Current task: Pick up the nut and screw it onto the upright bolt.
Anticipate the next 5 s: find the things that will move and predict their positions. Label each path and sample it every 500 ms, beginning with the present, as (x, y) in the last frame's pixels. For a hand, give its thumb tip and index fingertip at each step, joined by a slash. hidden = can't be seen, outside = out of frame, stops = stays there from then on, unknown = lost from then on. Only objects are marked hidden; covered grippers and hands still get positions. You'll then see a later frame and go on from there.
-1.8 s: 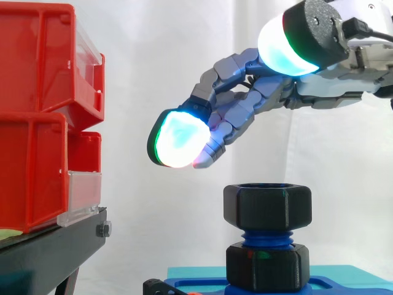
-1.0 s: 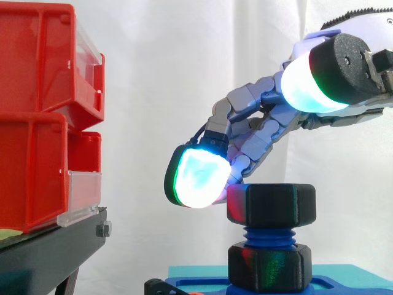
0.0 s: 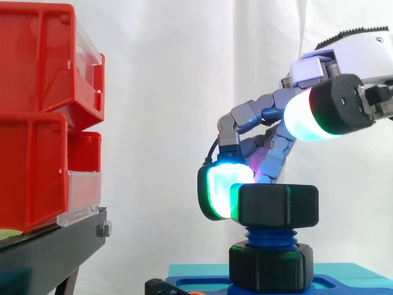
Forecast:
black hex nut: (274, 206) (270, 207) (268, 210) (268, 210) (268, 210) (270, 209) (272, 208) (271, 209) (272, 210) (269, 209) (267, 211)
five-fingered robot hand: (289, 124)/(226, 215) (293, 138)/(253, 218) (269, 65)/(244, 163) (264, 72)/(212, 171) (260, 79)/(179, 179) (264, 94)/(181, 197) (271, 111)/(203, 217) (273, 120)/(214, 218) (277, 143)/(226, 220) (275, 146)/(238, 224) (278, 156)/(268, 226)

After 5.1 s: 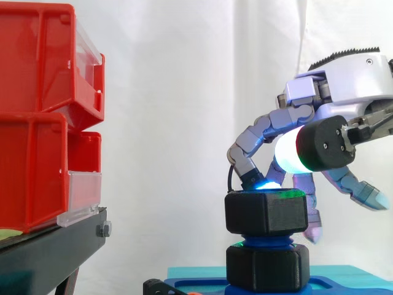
five-fingered robot hand: (279, 158)/(275, 226) (281, 150)/(274, 216) (255, 97)/(209, 166) (260, 101)/(207, 176) (264, 106)/(205, 185) (268, 110)/(203, 195) (269, 106)/(201, 196) (274, 112)/(203, 203) (276, 120)/(211, 209) (275, 133)/(231, 215) (275, 140)/(253, 214)

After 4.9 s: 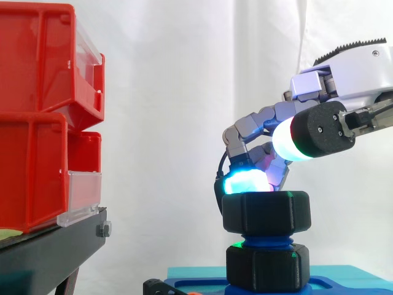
five-fingered robot hand: (276, 145)/(252, 219) (270, 122)/(257, 194) (262, 82)/(231, 174) (252, 91)/(201, 193) (249, 100)/(186, 208) (254, 110)/(194, 215) (257, 116)/(206, 216) (253, 110)/(205, 206) (245, 95)/(198, 187) (237, 80)/(190, 168) (233, 83)/(181, 175)

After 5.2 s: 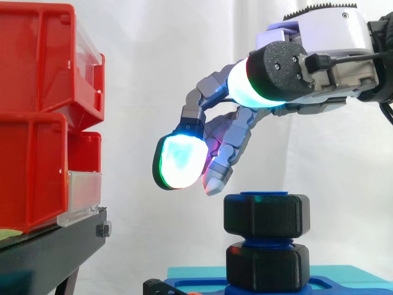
five-fingered robot hand: (233, 89)/(177, 184) (244, 110)/(183, 213) (249, 125)/(198, 222) (250, 124)/(220, 217) (255, 135)/(237, 220) (259, 147)/(254, 223) (252, 113)/(227, 191) (235, 85)/(174, 169) (243, 101)/(165, 198) (253, 119)/(177, 220) (262, 135)/(198, 237)

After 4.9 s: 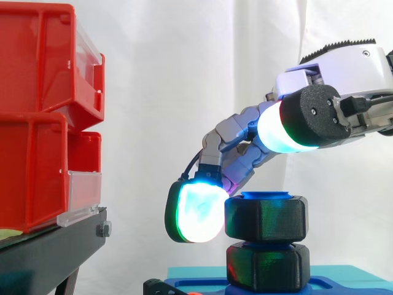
five-fingered robot hand: (262, 134)/(195, 238) (261, 138)/(209, 236) (264, 160)/(250, 238) (263, 157)/(252, 235) (250, 109)/(203, 202) (249, 102)/(186, 207) (258, 103)/(183, 220) (261, 114)/(192, 228) (267, 136)/(216, 239) (267, 137)/(230, 237) (264, 133)/(240, 231)

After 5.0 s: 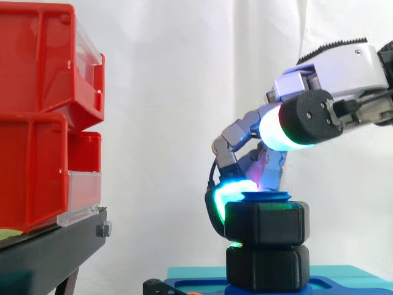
black hex nut: (266, 224) (266, 224) (266, 224) (266, 224) (270, 223) (275, 221) (273, 222) (270, 226) stops
five-fingered robot hand: (264, 133)/(240, 231) (255, 105)/(195, 205) (250, 95)/(177, 200) (259, 109)/(188, 219) (261, 120)/(198, 227) (262, 128)/(208, 232) (266, 144)/(228, 236) (270, 153)/(253, 235) (262, 125)/(218, 211) (251, 97)/(171, 175) (247, 83)/(160, 168)

